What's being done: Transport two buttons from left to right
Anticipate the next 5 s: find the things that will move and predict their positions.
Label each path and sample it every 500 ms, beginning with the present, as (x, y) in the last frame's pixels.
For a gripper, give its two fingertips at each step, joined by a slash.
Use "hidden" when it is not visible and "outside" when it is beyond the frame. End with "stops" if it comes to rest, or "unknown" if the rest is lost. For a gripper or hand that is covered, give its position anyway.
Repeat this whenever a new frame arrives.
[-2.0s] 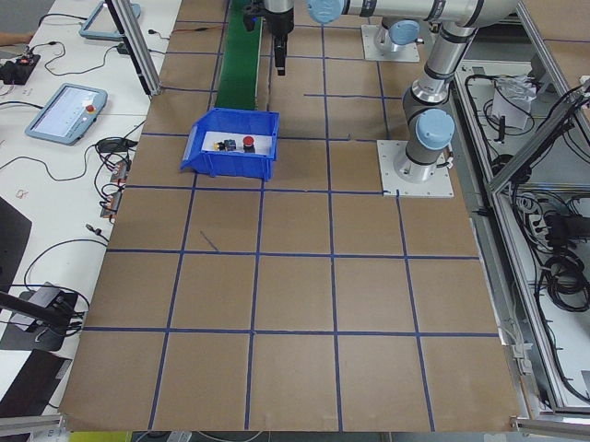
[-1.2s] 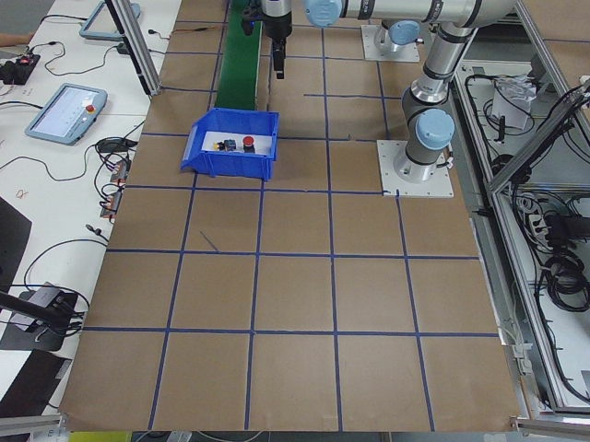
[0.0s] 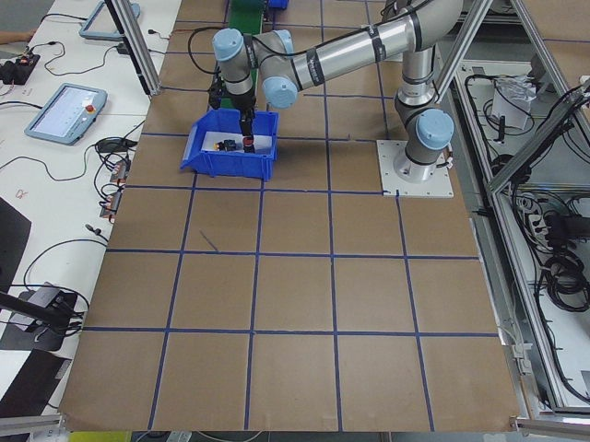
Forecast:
red push button: (249, 145) (249, 145) (249, 145) (249, 145) (249, 145) (249, 145) (249, 140) (250, 122) (246, 106) (237, 92) (235, 92)
robot's left gripper: (251, 140)/(253, 120) (247, 142)/(248, 123) (245, 141)/(247, 123) (244, 141)/(247, 123) (245, 146)/(248, 128) (250, 149)/(252, 133) (249, 144)/(250, 136) (253, 129)/(253, 120) (249, 94)/(250, 86) (239, 86)/(242, 78) (232, 91)/(235, 83)

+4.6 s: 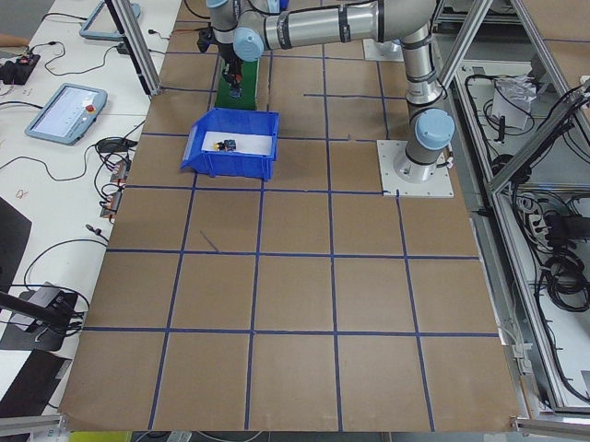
robot's left gripper: (235, 87)/(238, 79) (233, 93)/(235, 85) (235, 96)/(237, 87) (232, 95)/(235, 78) (228, 105)/(229, 86) (231, 131)/(231, 112) (236, 147)/(233, 129) (238, 149)/(234, 131) (236, 150)/(231, 131) stops

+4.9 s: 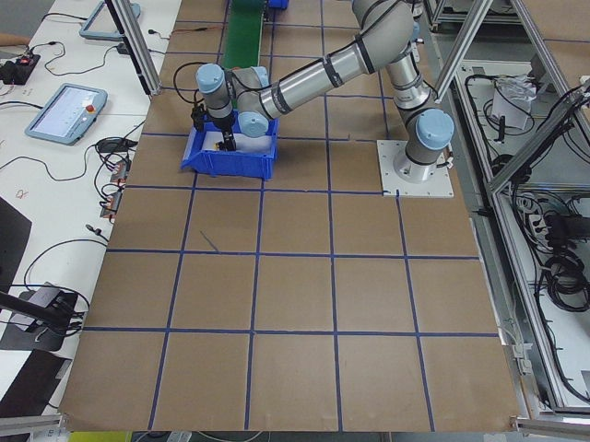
yellow push button: (226, 146) (226, 146) (226, 146) (229, 141) (233, 134) (236, 117) (239, 96) (240, 84) (235, 89) (233, 94) (234, 95)
robot's left gripper: (233, 151)/(230, 134) (233, 153)/(230, 137) (232, 152)/(231, 142) (231, 150)/(230, 141) (237, 142)/(236, 133) (250, 117)/(249, 109) (253, 92)/(254, 84) (246, 89)/(247, 81) (240, 95)/(241, 87) (239, 100)/(240, 93) (240, 103)/(241, 93)

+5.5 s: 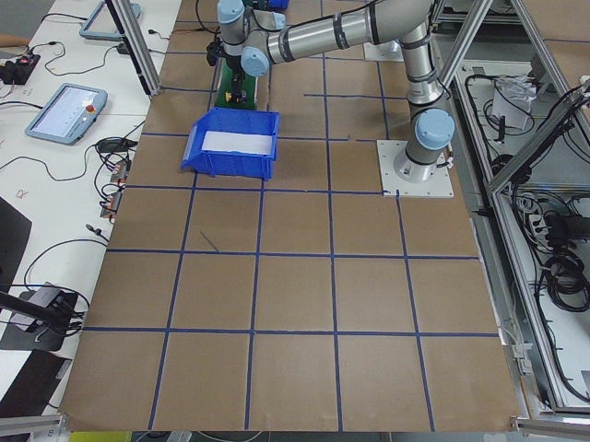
red push button: hidden hidden (241, 50) (241, 48) (241, 47) (242, 45) (242, 43) (241, 40) (239, 32) (238, 25) (238, 24)
yellow push button: (236, 97) (236, 94) (237, 92) (237, 89) (237, 87) (238, 85) (238, 82) (238, 80) (238, 78) stops
robot's left gripper: (239, 98)/(242, 81) (259, 84)/(262, 66) (284, 77)/(286, 59) (290, 73)/(291, 56) (285, 76)/(287, 58) (286, 77)/(288, 59) (284, 78)/(286, 60) stops
robot's right gripper: (256, 10)/outside (249, 24)/(249, 12) (247, 31)/(248, 19) (247, 37)/(248, 25) (247, 37)/(248, 26) (247, 41)/(248, 30) (246, 44)/(246, 33) (243, 42)/(243, 31) (241, 36)/(241, 30) (236, 25)/(237, 20) (238, 21)/(239, 16)

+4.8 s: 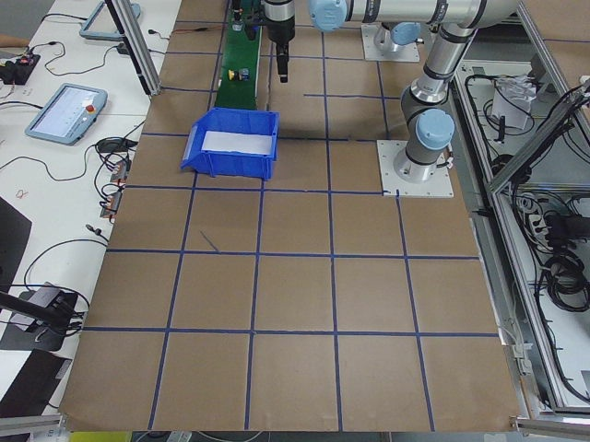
yellow push button: (239, 75) (239, 72) (239, 70) (240, 68) (240, 65) (240, 64) (241, 62) (241, 59) (241, 57) stops
robot's right gripper: (237, 19)/(237, 14) (239, 23)/(240, 18) outside outside outside outside outside outside outside outside outside

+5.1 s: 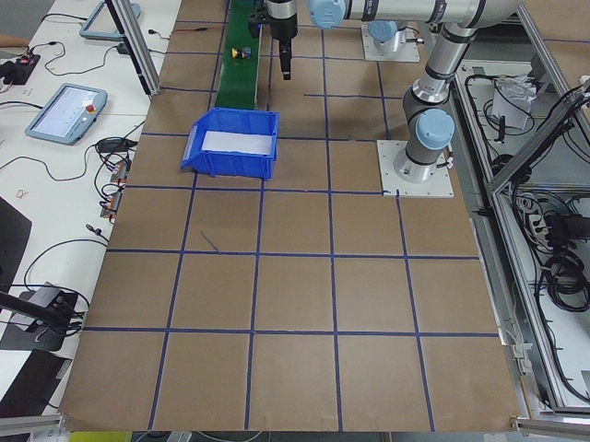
yellow push button: (242, 52) (242, 50) (242, 48) (242, 46) (242, 44) (242, 43) (243, 39) (244, 28) (245, 17) (245, 9) hidden
robot's right gripper: outside outside outside (243, 20)/(241, 6) (239, 29)/(238, 15) (240, 40)/(239, 26) (242, 47)/(241, 34) (244, 43)/(245, 33) (247, 38)/(247, 32) outside outside

